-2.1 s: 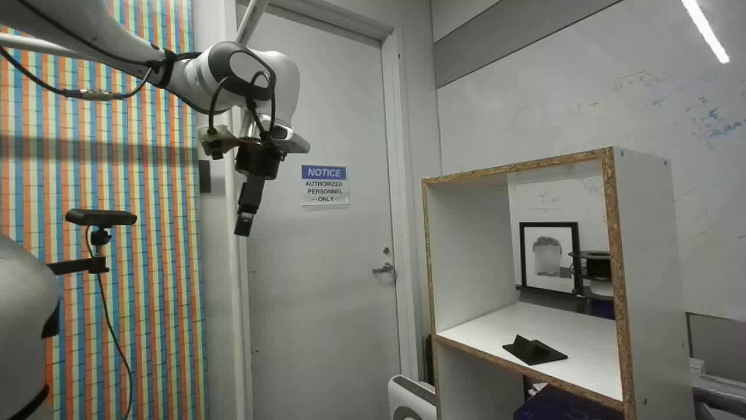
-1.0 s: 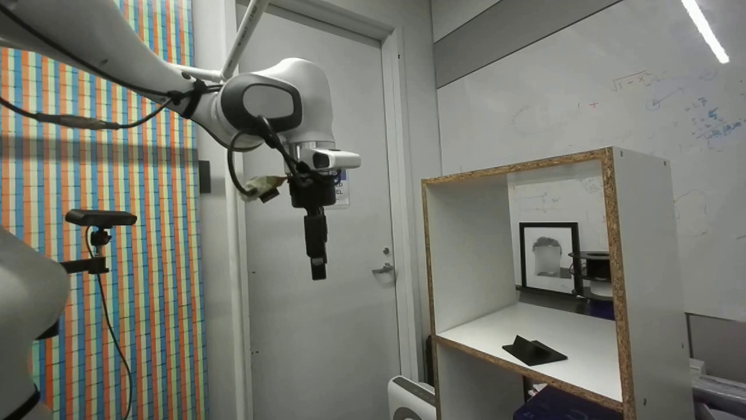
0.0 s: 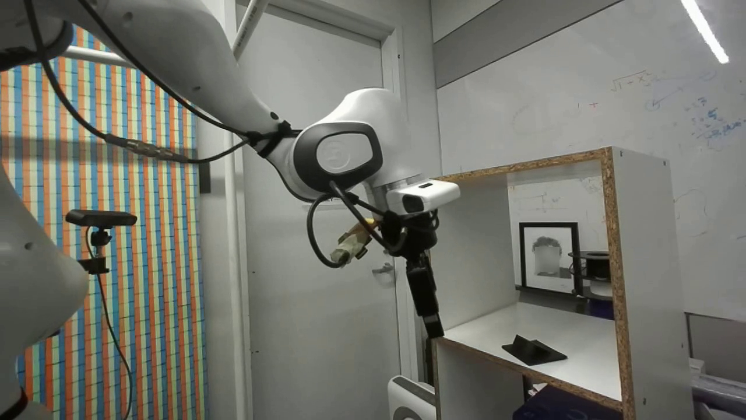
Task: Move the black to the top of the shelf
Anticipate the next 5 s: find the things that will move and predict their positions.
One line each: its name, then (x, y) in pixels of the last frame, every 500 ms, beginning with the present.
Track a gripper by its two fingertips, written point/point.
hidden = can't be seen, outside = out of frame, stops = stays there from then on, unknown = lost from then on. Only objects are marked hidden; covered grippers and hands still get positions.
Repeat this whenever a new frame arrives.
black plastic stand: (534, 350) (534, 350) (534, 350) (539, 350) (546, 351) (552, 351) stops
gripper: (437, 335)/(432, 308) (499, 338)/(488, 311) (520, 346)/(507, 320) (535, 362)/(525, 340) (538, 357)/(536, 353) (535, 361)/(534, 356) (532, 358)/(526, 342) (512, 341)/(499, 316) (509, 344)/(484, 330) (530, 330)/(502, 314) (537, 340)/(511, 317)

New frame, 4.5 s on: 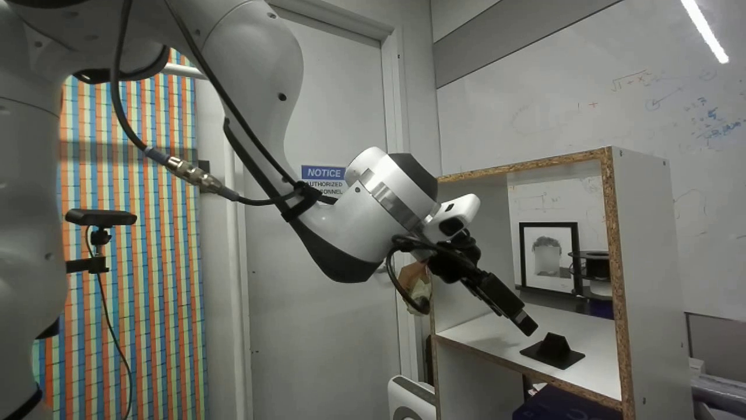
black plastic stand: (552, 351) (552, 351) (552, 351) (552, 351) (549, 349) (547, 347) (539, 344) (493, 341) (455, 290) (443, 197) (431, 105)
gripper: (531, 329)/(503, 313) (539, 341)/(513, 318) (568, 358)/(537, 330) (576, 352)/(545, 322) (571, 350)/(541, 320) (563, 347)/(548, 331) (562, 345)/(552, 333) (511, 340)/(505, 326) (464, 313)/(462, 299) (448, 241)/(448, 230) (435, 111)/(435, 104)

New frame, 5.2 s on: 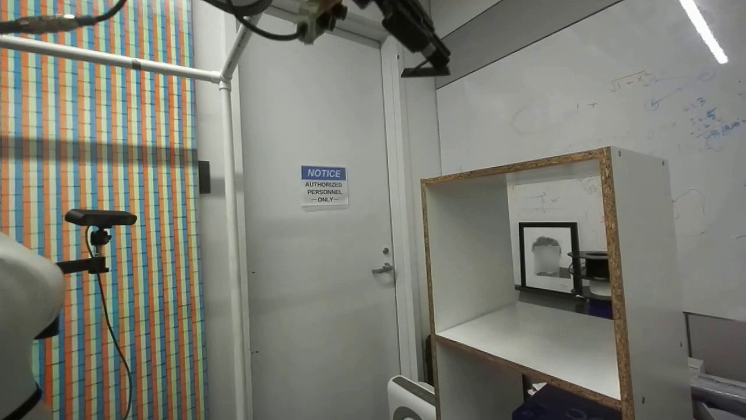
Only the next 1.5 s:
black plastic stand: (427, 68) (496, 81) (515, 123) (525, 157)
gripper: (448, 65)/(448, 59) (519, 79)/(518, 73) (536, 122)/(535, 117) (544, 154)/(543, 143)

